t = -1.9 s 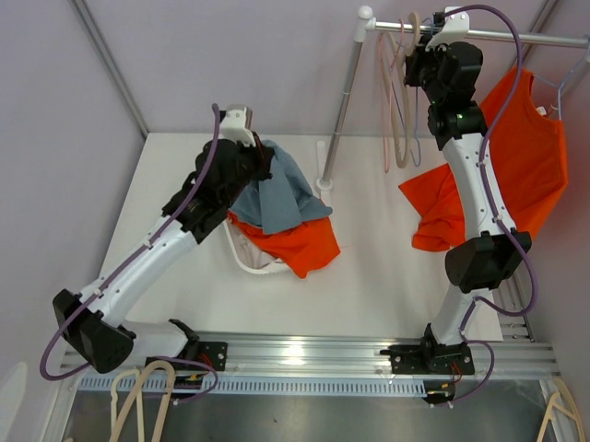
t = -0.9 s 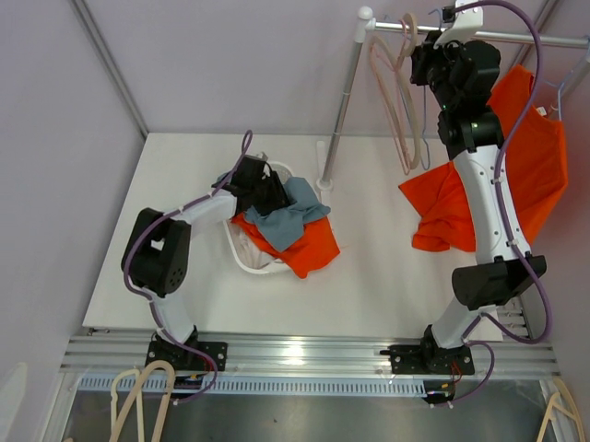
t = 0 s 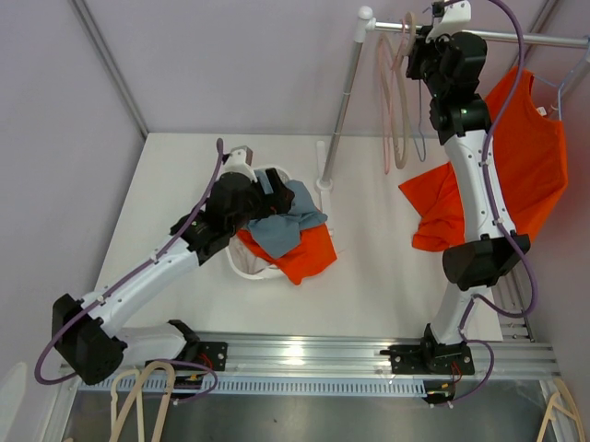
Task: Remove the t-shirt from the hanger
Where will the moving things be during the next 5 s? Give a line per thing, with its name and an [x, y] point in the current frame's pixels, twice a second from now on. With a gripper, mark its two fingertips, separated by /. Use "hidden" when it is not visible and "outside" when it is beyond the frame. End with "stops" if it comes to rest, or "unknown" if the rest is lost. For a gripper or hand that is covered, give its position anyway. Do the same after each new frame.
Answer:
orange t-shirt: [493, 175] [493, 175] [493, 175] [493, 175] [493, 175] [493, 175] [490, 175] [482, 174] [476, 166] [455, 192] [437, 226]
blue wire hanger: [557, 103] [557, 103] hidden [557, 103] [557, 103] [557, 103] [554, 103] [548, 102] [536, 91] [512, 144] [490, 173]
blue wire hanger: [418, 84] [419, 97] [429, 99] [422, 97] stops
beige plastic hanger: [397, 94] [394, 94] [395, 93] [394, 93] [394, 93] [395, 93] [389, 91] stops
robot's left gripper: [262, 199]/[292, 194] [247, 191]/[279, 187] [238, 187]/[271, 184] [244, 188]/[278, 188] [255, 189]/[289, 192] [267, 178]/[302, 184] [269, 175]/[305, 182] [270, 176]/[305, 183] [268, 179]/[303, 187] [295, 197]/[332, 220] [376, 252]/[398, 292]
robot's right gripper: [409, 48]/[409, 48] [407, 55]/[414, 55] [462, 76]/[485, 78] [539, 97]/[566, 109] [541, 99]/[564, 108] [557, 95]/[580, 102] [548, 91]/[560, 94] [549, 85]/[549, 85] [536, 74]/[536, 74] [514, 128]/[514, 128] [491, 157]/[491, 157]

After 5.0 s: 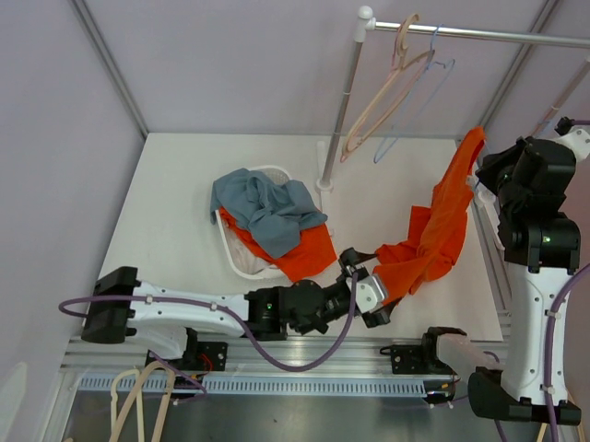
orange t-shirt: [436, 228] [437, 221] [426, 235] [415, 248] [415, 248] [423, 241] [435, 232] [433, 229] [431, 223] [426, 225] [417, 238]
blue wire hanger: [489, 175] [485, 173] [473, 174] [459, 177] [457, 175] [465, 164] [481, 152] [475, 152] [468, 152] [463, 155] [455, 164]
robot's left gripper: [380, 255]/[401, 295] [411, 258]/[430, 301] [421, 262]/[421, 262] [391, 297]/[391, 297] [380, 311]/[380, 311] [389, 276]/[411, 310] [392, 276]/[418, 316] [417, 247]/[448, 287] [437, 245]/[452, 264] [441, 253]/[441, 253] [422, 251]/[422, 251]
robot's right gripper: [490, 158]/[490, 158] [485, 157]/[485, 157] [478, 156]/[478, 156] [461, 156]/[461, 156] [469, 159]/[469, 159] [466, 148]/[466, 148] [489, 127]/[489, 127] [482, 131]/[482, 131] [473, 132]/[473, 132] [466, 139]/[466, 139] [463, 140]/[463, 140]

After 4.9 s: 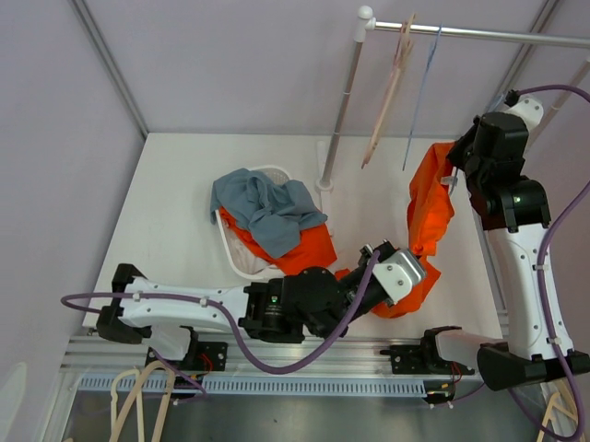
orange t-shirt: [419, 238] [409, 243] [395, 243] [385, 251] [375, 266] [325, 243] [291, 169] [260, 173] [278, 211] [276, 217] [275, 218]
blue wire hanger: [455, 164] [450, 167] [455, 175] [465, 157] [470, 128] [474, 108] [464, 88] [459, 85] [445, 96] [456, 87] [462, 90]
robot's left gripper: [427, 248]/[427, 248] [400, 300]/[400, 300] [413, 236]/[413, 236] [408, 260]/[408, 260] [381, 270]/[381, 270] [298, 134]/[298, 134] [247, 4]/[247, 4] [206, 31]/[206, 31] [263, 152]/[263, 152] [274, 199]/[274, 199] [283, 216]/[283, 216]
robot's right gripper: [461, 142]/[461, 142] [462, 135]/[462, 135] [465, 126]/[465, 126] [480, 127]/[480, 127] [466, 90]/[466, 90] [482, 64]/[482, 64] [473, 49]/[473, 49] [466, 47]/[466, 47] [452, 71]/[454, 71] [450, 66]/[490, 75] [487, 78]/[535, 92]

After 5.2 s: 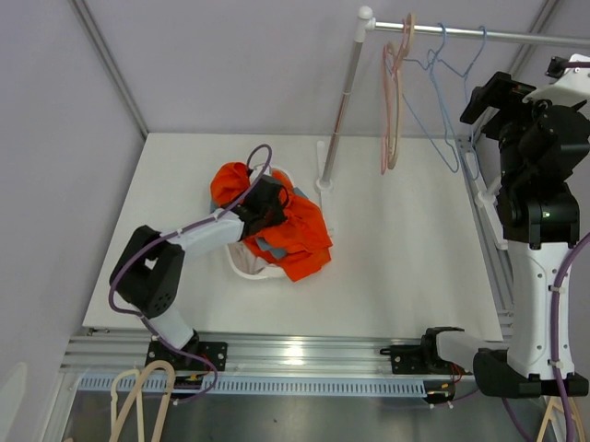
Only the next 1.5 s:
robot's left gripper: [281, 216]/[281, 216] [235, 220]/[266, 213] [191, 201]/[226, 195] [190, 225]/[224, 223]
robot's right gripper: [478, 88]/[524, 102] [465, 97]/[509, 108] [412, 158]/[447, 161] [399, 196]/[430, 196]

